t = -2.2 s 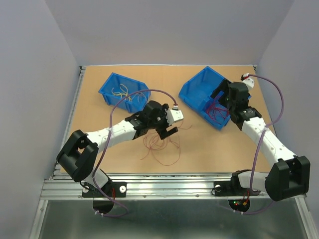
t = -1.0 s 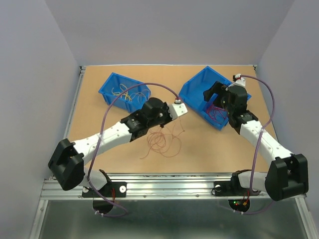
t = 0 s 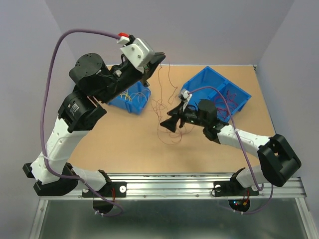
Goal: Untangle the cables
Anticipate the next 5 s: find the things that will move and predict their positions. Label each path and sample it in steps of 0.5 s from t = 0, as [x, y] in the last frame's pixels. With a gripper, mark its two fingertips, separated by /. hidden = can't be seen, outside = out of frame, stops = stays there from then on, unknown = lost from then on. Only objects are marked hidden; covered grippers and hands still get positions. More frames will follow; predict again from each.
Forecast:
thin red cable: [163, 96] [140, 82] [92, 80] [127, 82] [137, 83] [149, 86] [154, 87] [155, 84] [158, 80] [153, 80] [149, 88]
thin red cable: [163, 118] [150, 113] [103, 125] [130, 133] [135, 135] [136, 135] stops
robot's left gripper: [165, 54]/[165, 54] [123, 26]/[123, 26] [87, 14]/[87, 14] [112, 27]/[112, 27] [140, 34]/[140, 34] [154, 43]/[154, 43] [160, 46]/[160, 46] [162, 48]/[162, 48] [153, 45]/[153, 45] [147, 46]/[147, 46] [129, 72]/[129, 72]
robot's right gripper: [160, 123]/[166, 113] [160, 120]/[164, 115] [145, 145]/[148, 134] [145, 133]/[151, 118] [148, 129]/[156, 116] [151, 125]/[159, 112] [144, 122]/[152, 109] [138, 116]/[144, 105] [151, 108]/[152, 108] [163, 109]/[163, 109] [168, 112]/[168, 112]

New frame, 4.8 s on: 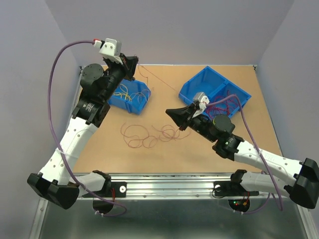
thin red cable: [152, 83] [144, 95] [152, 104] [140, 127] [148, 129] [148, 129] [150, 127] [155, 114] [160, 92] [173, 70] [187, 56]
thin red cable: [138, 136] [139, 136] [139, 136] [139, 136] [139, 136] [139, 136] [139, 136] [138, 136] [137, 135] [138, 132] [142, 129]
robot's left gripper: [137, 57]/[137, 57] [126, 71]/[126, 71] [139, 86]/[139, 86] [130, 84]/[130, 84] [141, 91]/[141, 91] [143, 93]/[143, 93] [143, 90]/[143, 90] [148, 91]/[149, 92] [149, 90]/[158, 99] [146, 88]/[156, 96] [155, 93]/[164, 100]
robot's right gripper: [166, 109]/[166, 109] [168, 112]/[168, 112] [165, 115]/[168, 113] [160, 121]/[173, 111] [153, 131]/[163, 120] [147, 121]/[156, 113] [151, 118]/[151, 118] [161, 92]/[161, 92] [169, 47]/[169, 47] [195, 19]/[195, 19] [210, 2]/[210, 2]

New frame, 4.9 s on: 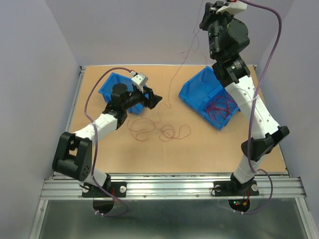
thin red cable: [186, 57] [192, 49] [200, 51] [209, 54] [209, 57] [206, 72] [202, 85] [200, 91] [201, 94] [202, 93] [203, 92]
robot's left gripper: [152, 90]/[162, 97] [163, 104]/[169, 108] [163, 105]/[168, 109] [164, 106]/[171, 111] [166, 107]/[172, 112] [167, 107]/[173, 112] [167, 106]/[173, 111] [167, 106]/[173, 111] [167, 106]/[173, 111] [167, 104]/[173, 110] [163, 101]/[170, 106]
robot's right gripper: [207, 2]/[207, 2] [215, 1]/[215, 1] outside outside outside [224, 38]/[224, 38] [219, 56]/[219, 56] [206, 86]/[206, 86] [202, 85]/[212, 86] [191, 96]/[200, 96] [189, 106]/[195, 105]

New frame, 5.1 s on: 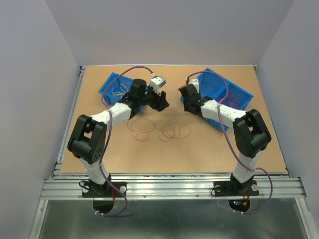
thin red cable: [142, 129] [142, 129] [142, 129] [142, 129] [142, 129] [142, 129] [142, 129] [140, 130] [144, 127] [168, 115] [191, 95]
thin red cable: [173, 133] [173, 133] [173, 133] [173, 133] [173, 133] [173, 133] [164, 132] [144, 131] [146, 127] [172, 113] [199, 91]
robot's left gripper: [163, 100]/[169, 105] [163, 100]/[169, 106] [161, 103]/[168, 109] [149, 108]/[159, 120] [134, 119]/[144, 132] [114, 117]/[128, 128] [109, 115]/[123, 125] [110, 115]/[124, 125] [108, 112]/[122, 123] [110, 112]/[124, 123] [114, 114]/[127, 125]
robot's right gripper: [190, 106]/[196, 105] [194, 106]/[197, 105] [197, 103]/[197, 103] [203, 86]/[203, 86] [183, 98]/[199, 97] [166, 132]/[181, 128] [152, 136]/[166, 133] [134, 131]/[149, 127] [149, 127]/[149, 127] [181, 102]/[181, 102] [202, 74]/[202, 74]

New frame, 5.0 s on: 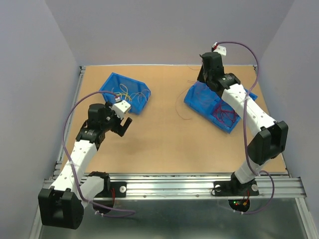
thin red cable: [193, 94] [198, 91] [203, 96] [203, 96] [203, 96] [203, 96] [203, 96] [203, 95] [205, 95] [204, 94] [204, 93]
thin red cable: [200, 90] [204, 96] [205, 98] [205, 98] [205, 98] [205, 98] [205, 98] [205, 97] [206, 97] [205, 95] [204, 94]
robot's left gripper: [115, 114]/[128, 125] [150, 102]/[160, 114] [160, 96]/[171, 104] [172, 89]/[182, 97] [183, 94]/[190, 100] [185, 96]/[188, 98] [186, 97]/[186, 97] [187, 92]/[187, 92] [205, 86]/[205, 86] [187, 88]/[197, 97] [128, 85]/[146, 96]
robot's right gripper: [204, 74]/[204, 74] [207, 97]/[207, 97] [205, 91]/[210, 92] [202, 86]/[211, 88] [199, 86]/[209, 88] [203, 80]/[212, 84] [202, 81]/[212, 85] [205, 80]/[215, 84] [213, 78]/[223, 83] [214, 78]/[230, 86] [223, 95]/[239, 102]

